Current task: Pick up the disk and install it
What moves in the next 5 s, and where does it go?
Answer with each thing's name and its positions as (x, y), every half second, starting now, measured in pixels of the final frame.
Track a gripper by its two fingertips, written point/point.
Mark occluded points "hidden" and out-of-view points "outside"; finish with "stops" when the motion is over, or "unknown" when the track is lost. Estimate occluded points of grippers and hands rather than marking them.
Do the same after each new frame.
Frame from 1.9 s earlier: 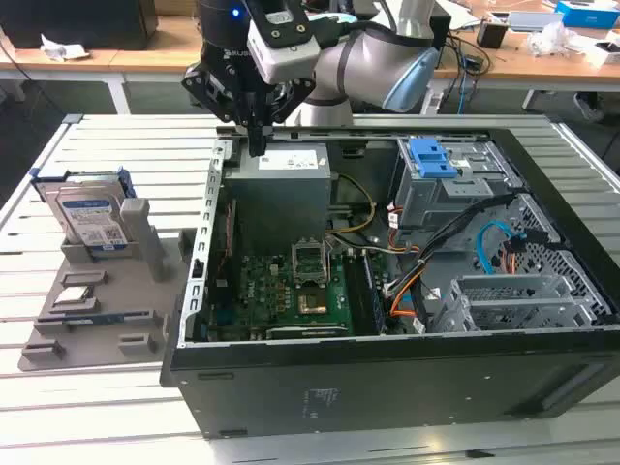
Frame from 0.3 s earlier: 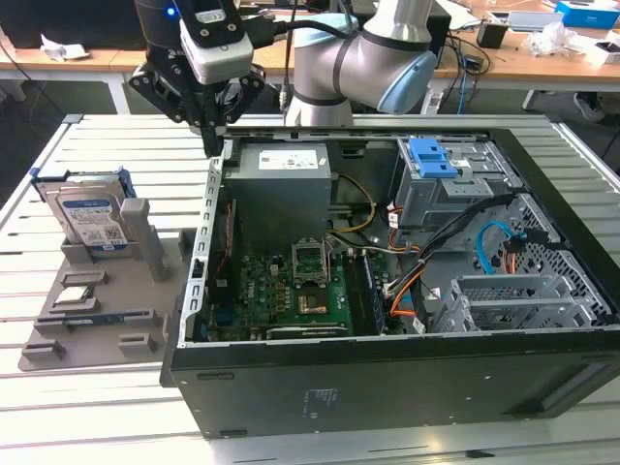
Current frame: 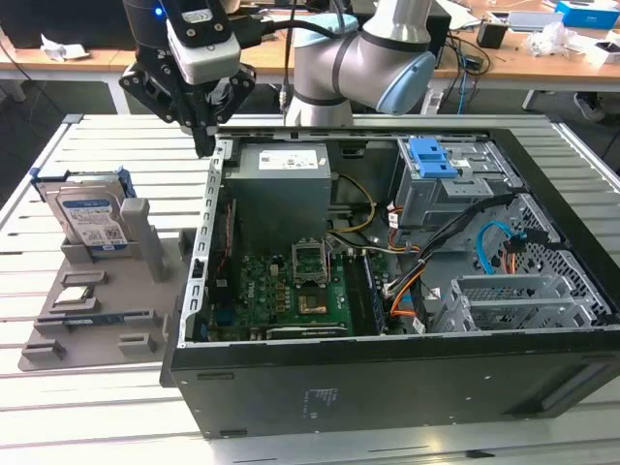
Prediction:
gripper: (204, 151)/(204, 151) (195, 151)/(194, 151) (185, 151)/(184, 151) (175, 151)/(174, 151) (164, 151)/(163, 151) (154, 151)/(153, 151) (143, 151)/(143, 151) (135, 152)/(135, 152) (126, 152)/(125, 152) (116, 152)/(115, 152) (104, 152)/(104, 152)

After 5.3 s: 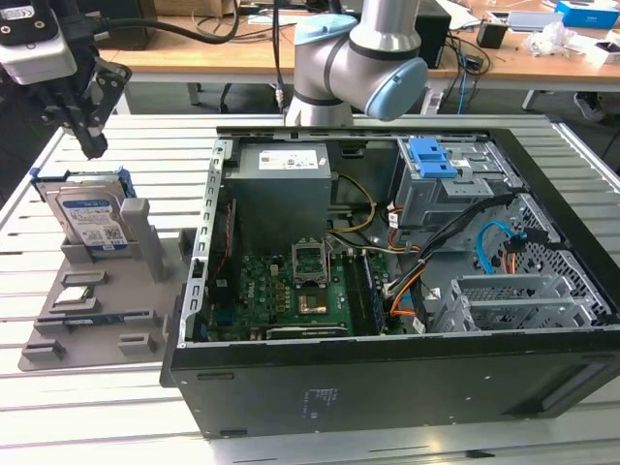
gripper: (97, 152)/(97, 152) (86, 152)/(85, 152) (74, 152)/(73, 152) (62, 153)/(61, 153) (53, 153)/(53, 153) (42, 153)/(42, 153) (27, 154)/(27, 154) (9, 156)/(9, 156) stops

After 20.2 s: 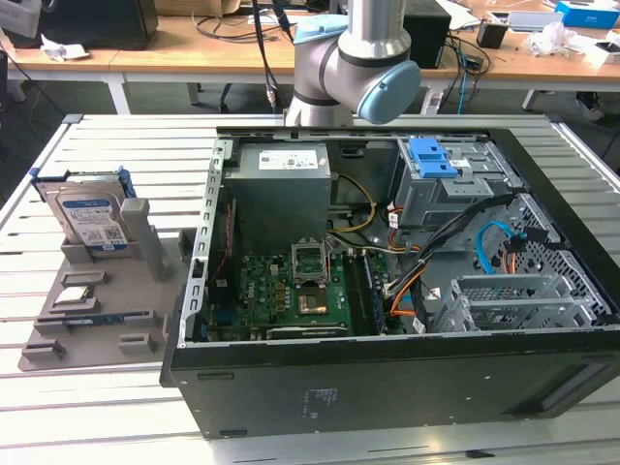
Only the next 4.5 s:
gripper: outside outside outside (5, 148)/outside (8, 143)/outside (15, 143)/outside (27, 144)/(4, 168) (31, 146)/(8, 170) (32, 147)/(10, 171) (36, 152)/(14, 176)

